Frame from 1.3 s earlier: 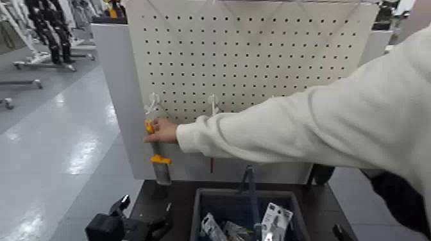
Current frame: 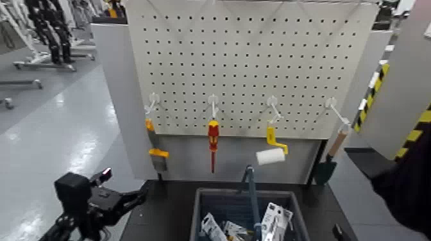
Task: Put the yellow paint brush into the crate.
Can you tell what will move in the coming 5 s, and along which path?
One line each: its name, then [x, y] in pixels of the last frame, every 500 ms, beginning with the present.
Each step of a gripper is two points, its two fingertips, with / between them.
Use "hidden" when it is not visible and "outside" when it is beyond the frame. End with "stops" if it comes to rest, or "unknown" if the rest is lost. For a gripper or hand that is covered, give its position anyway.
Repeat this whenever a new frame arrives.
yellow and grey paint brush: [156, 149] [157, 152] [157, 154] [158, 153] [158, 153] [158, 154] [158, 153] [161, 151] [163, 150] [163, 147] [166, 143]
robot's left gripper: [111, 174]/[147, 184] [107, 156]/[140, 169] [115, 147]/[142, 161] [126, 141]/[148, 156] [140, 136]/[159, 152] [148, 135]/[164, 152] [154, 136]/[165, 146] [161, 138]/[163, 140] [161, 137]/[163, 139] [159, 134]/[161, 136] [157, 130]/[160, 132]

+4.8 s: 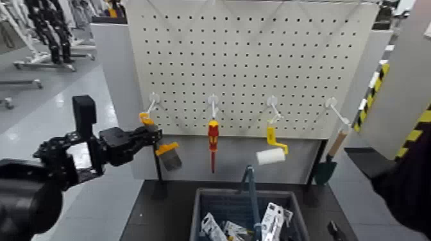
yellow and grey paint brush: [162, 144] [171, 141] [189, 155] [207, 177] [220, 202] [223, 214] [218, 215] [209, 210] stops
robot's left gripper: [157, 131]/[159, 133] [162, 127]/[165, 128] [175, 134]/[177, 135] [196, 160]/[198, 161] [211, 186]/[212, 187] [216, 202]/[220, 204] [201, 189]/[216, 195] [179, 172]/[200, 183] [164, 163]/[193, 179] [150, 176]/[186, 190] [134, 195]/[174, 205]

